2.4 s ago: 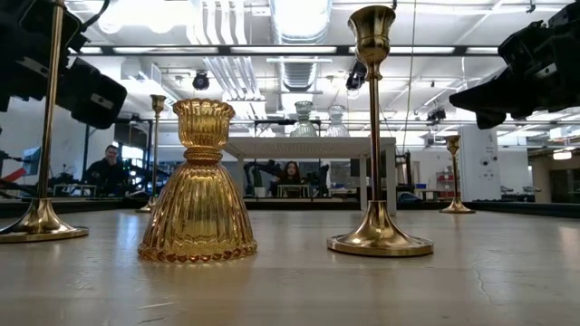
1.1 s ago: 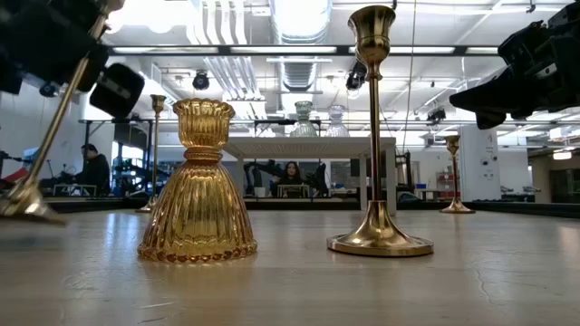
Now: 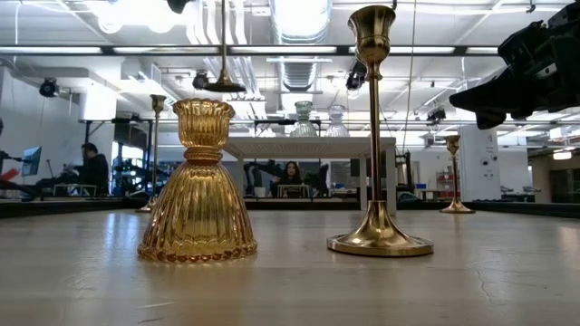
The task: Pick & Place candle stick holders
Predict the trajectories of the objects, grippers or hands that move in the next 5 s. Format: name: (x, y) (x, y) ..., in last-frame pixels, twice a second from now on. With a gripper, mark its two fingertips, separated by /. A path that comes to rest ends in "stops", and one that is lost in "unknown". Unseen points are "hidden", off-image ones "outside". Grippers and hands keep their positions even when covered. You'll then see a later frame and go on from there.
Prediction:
tall brass candlestick: (224, 38) (241, 51) (248, 53) (254, 66) (256, 82) (255, 90) (254, 95) stops
robot's left gripper: outside (234, 15)/(235, 14) (241, 23)/(242, 23) (242, 31)/(243, 30) (247, 56)/(248, 55) (245, 63)/(245, 62) (243, 71)/(244, 70) (243, 72)/(244, 72) (241, 75)/(244, 73) (241, 73)/(244, 72) (231, 70)/(235, 68)

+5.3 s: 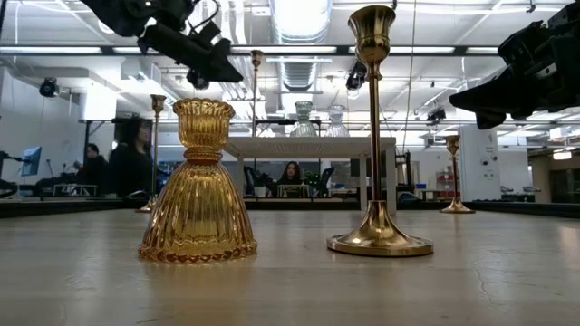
robot's left gripper: (222, 63)/(225, 62) (200, 19)/(200, 14) (148, 11)/(148, 11) (136, 59)/(136, 58) (128, 72)/(128, 72) (145, 92)/(143, 92) (189, 118)/(161, 110) (234, 140)/(204, 130) (241, 128)/(203, 118) (257, 136)/(217, 124) (269, 136)/(230, 123)

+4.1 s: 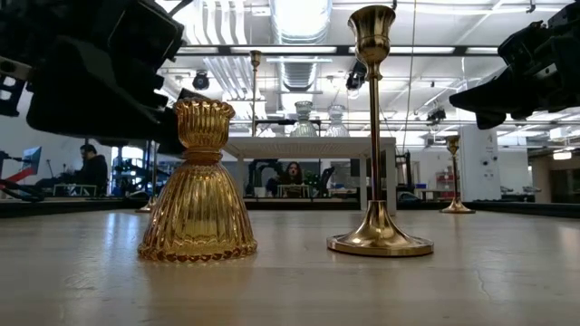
amber glass candle holder: (199, 181) (197, 180) (195, 178) (202, 163) (241, 103) (259, 79) (262, 94) (264, 112) (268, 119) (271, 120) (272, 121)
robot's left gripper: (243, 132)/(204, 122) (261, 132)/(220, 119) (266, 139)/(234, 127) (262, 137)/(240, 128) (272, 78)/(264, 67) (259, 64)/(262, 59) (251, 77)/(257, 76) (257, 95)/(264, 95) (258, 98)/(265, 98) (262, 102)/(269, 102) (263, 103)/(270, 102)

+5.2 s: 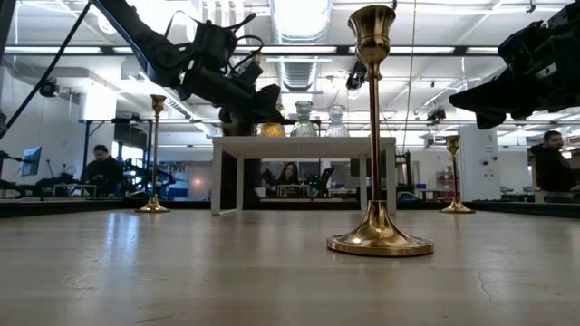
robot's left gripper: (262, 104)/(270, 103) (260, 104)/(272, 103) (254, 103)/(266, 102) (240, 97)/(250, 95) (226, 67)/(223, 51) (235, 30)/(213, 10) (241, 30)/(224, 10) (235, 26)/(223, 8) (204, 7)/outside (180, 9)/outside (146, 40)/(158, 37)
robot's right gripper: (449, 102)/(449, 102) (449, 102)/(449, 102) (449, 102)/(449, 102) (449, 102)/(449, 102) (449, 102)/(449, 102) (449, 102)/(449, 102) (449, 102)/(449, 102) (449, 102)/(449, 102) (444, 80)/(444, 80) (438, 82)/(438, 82) (412, 61)/(412, 61)

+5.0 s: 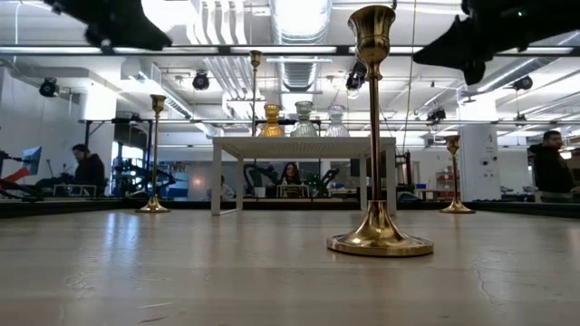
tall brass candlestick: (155, 154) (155, 154) (155, 154) (155, 154) (156, 154) (156, 149) (148, 128) (139, 107) (169, 85) (207, 64) (246, 42)
robot's left gripper: (146, 40)/(158, 37) (115, 80)/(133, 81) (129, 117)/(145, 118) (140, 116)/(153, 115) (152, 121)/(163, 120) (156, 116)/(157, 116) (155, 104)/(156, 104) (143, 80)/(143, 79) (130, 40)/(129, 38) (194, 11)/(193, 9) outside
robot's right gripper: (412, 61)/(412, 61) (406, 72)/(406, 73) (406, 64)/(406, 64) (407, 64)/(407, 64) (407, 64)/(407, 64) (407, 64)/(407, 64) (407, 64)/(407, 64) (406, 57)/(406, 57) (404, 24)/(404, 24) (391, 1)/(391, 1) (359, 1)/(359, 1)

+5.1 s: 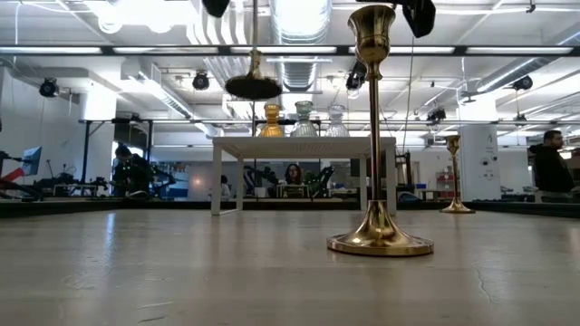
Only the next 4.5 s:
tall brass candlestick: (254, 38) (280, 29) (306, 20) (309, 17) (312, 15) (311, 14) (307, 16) (338, 19) (387, 24) (423, 30)
robot's left gripper: outside outside outside outside outside outside outside outside outside (165, 3)/outside
robot's right gripper: outside outside outside outside outside outside outside outside outside (417, 7)/(417, 7)

